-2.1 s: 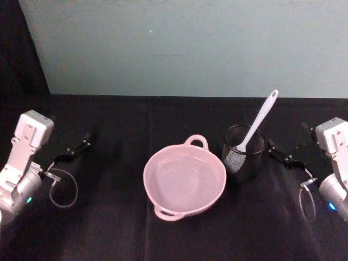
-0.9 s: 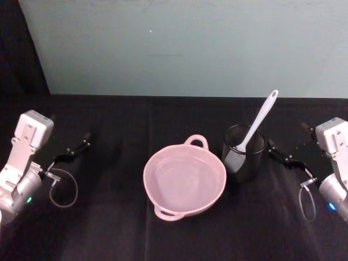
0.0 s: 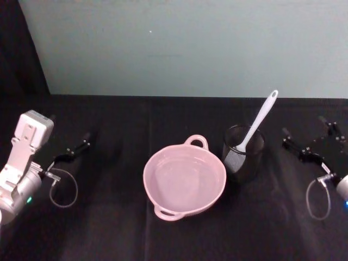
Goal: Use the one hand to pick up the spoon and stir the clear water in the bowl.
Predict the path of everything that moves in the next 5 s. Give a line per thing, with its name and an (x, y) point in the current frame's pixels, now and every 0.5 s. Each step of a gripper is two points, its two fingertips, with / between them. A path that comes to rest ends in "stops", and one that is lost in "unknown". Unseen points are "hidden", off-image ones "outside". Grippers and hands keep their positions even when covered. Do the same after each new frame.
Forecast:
light grey spatula: (251, 133) (251, 133) (251, 133) (251, 132) (250, 131) (252, 118) (253, 98) (254, 90) (239, 95) (215, 101) (196, 113)
robot's right gripper: (284, 133)/(318, 121) (270, 117)/(297, 114) (258, 102)/(277, 108) (258, 101)/(270, 107) (262, 106)/(267, 109) (263, 97)/(266, 97) (261, 70)/(264, 68) (259, 65)/(262, 63) (260, 65)/(263, 63) (234, 64)/(237, 62) (187, 100)/(190, 97)

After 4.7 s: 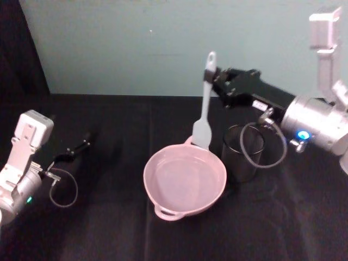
light grey spatula: (206, 103) (190, 120) (175, 136) (192, 132) (198, 130) (191, 132) (185, 134) (180, 140) (175, 147) (179, 147) (196, 136)
robot's right gripper: (210, 75)/(214, 72) (180, 112)/(183, 110) (171, 120)/(174, 118) (194, 106)/(197, 104) (201, 115)/(204, 113) (173, 131)/(176, 128) (178, 116)/(181, 114) (202, 109)/(205, 107) (187, 126)/(190, 123) (168, 125)/(171, 122) (194, 109)/(197, 108)

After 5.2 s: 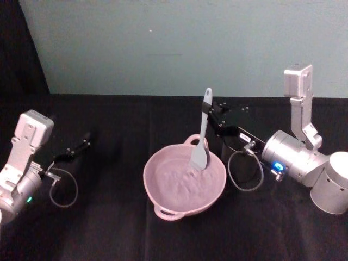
light grey spatula: (203, 131) (191, 142) (169, 145) (173, 146) (176, 148) (179, 149) (174, 142) (192, 133) (195, 137) (173, 148) (190, 134)
robot's right gripper: (204, 108)/(207, 106) (194, 121)/(197, 119) (169, 124)/(173, 121) (189, 109)/(192, 107) (207, 111)/(211, 109) (179, 128)/(182, 125) (170, 120)/(173, 118) (200, 107)/(203, 105) (200, 116)/(203, 114) (174, 125)/(178, 123) (184, 111)/(188, 110)

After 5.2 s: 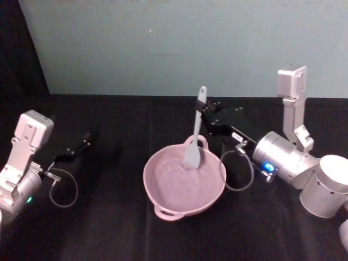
light grey spatula: (196, 129) (196, 138) (178, 146) (178, 139) (196, 131) (193, 140) (176, 143) (184, 133) (194, 134) (188, 140) (177, 144)
robot's right gripper: (199, 106)/(202, 105) (206, 114)/(209, 112) (175, 128)/(179, 126) (175, 115)/(179, 113) (204, 106)/(208, 104) (199, 118)/(202, 116) (171, 124)/(175, 122) (182, 108)/(186, 106) (203, 108)/(206, 106) (176, 129)/(179, 126) (176, 120)/(180, 118)

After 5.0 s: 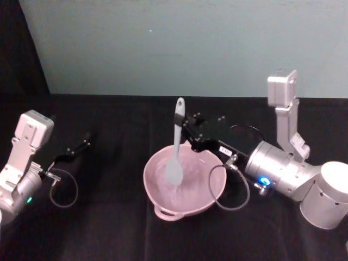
light grey spatula: (177, 144) (201, 113) (225, 111) (250, 110) (252, 126) (251, 132) (253, 134) stops
robot's right gripper: (176, 120)/(180, 118) (203, 87)/(207, 85) (247, 64)/(250, 62) (264, 79)/(268, 78) (262, 102)/(265, 101) (259, 108)/(262, 108) (258, 114)/(269, 114) (259, 130)/(283, 126) (283, 136)/(313, 127) (278, 137)/(308, 126) (272, 140)/(301, 130)

